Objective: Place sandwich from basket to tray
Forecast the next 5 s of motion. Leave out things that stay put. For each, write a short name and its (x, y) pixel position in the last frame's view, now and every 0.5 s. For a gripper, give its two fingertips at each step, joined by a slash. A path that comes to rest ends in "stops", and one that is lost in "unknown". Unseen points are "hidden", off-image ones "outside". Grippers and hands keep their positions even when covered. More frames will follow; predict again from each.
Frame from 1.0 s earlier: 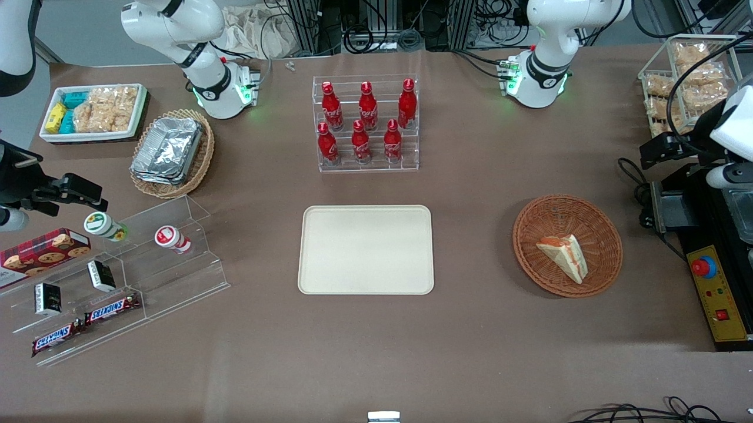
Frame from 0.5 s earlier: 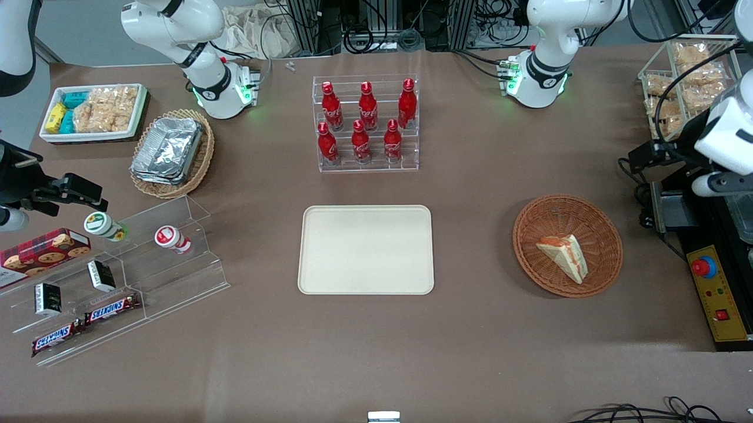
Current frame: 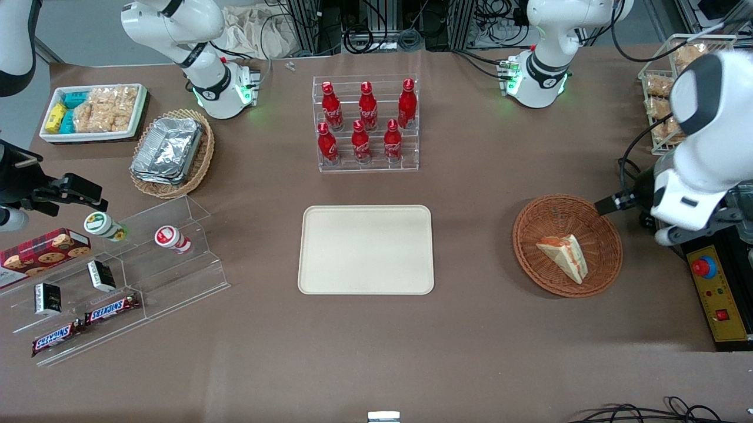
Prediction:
wrapped triangular sandwich: (565, 256) (565, 256) (565, 256) (565, 256) (552, 242) (528, 223) (476, 215) (451, 210) (429, 222) (419, 232) (417, 241)
gripper: (603, 216)/(641, 202) (576, 245)/(606, 227) (553, 258)/(578, 237) (556, 260)/(578, 241) (569, 249)/(578, 241) (527, 216)/(534, 212) (473, 200)/(481, 198) (447, 194)/(455, 191) (415, 204)/(422, 202) (413, 223)/(419, 223) (411, 232)/(418, 231)

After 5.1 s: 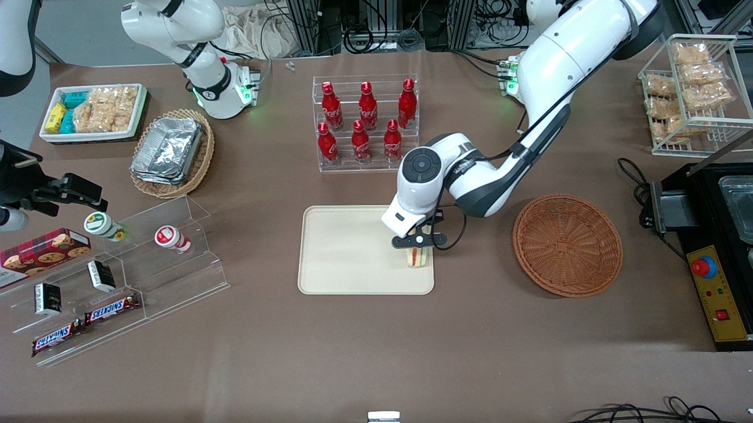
gripper: (412, 232)/(418, 232) (413, 237)/(419, 236) (414, 239)/(420, 238) (415, 240)/(421, 240) (407, 241)/(429, 240) (403, 245)/(434, 241) (411, 250)/(446, 242) (444, 230)/(481, 217) (508, 199)/(549, 189) (598, 142)/(644, 134) (616, 115)/(664, 110)

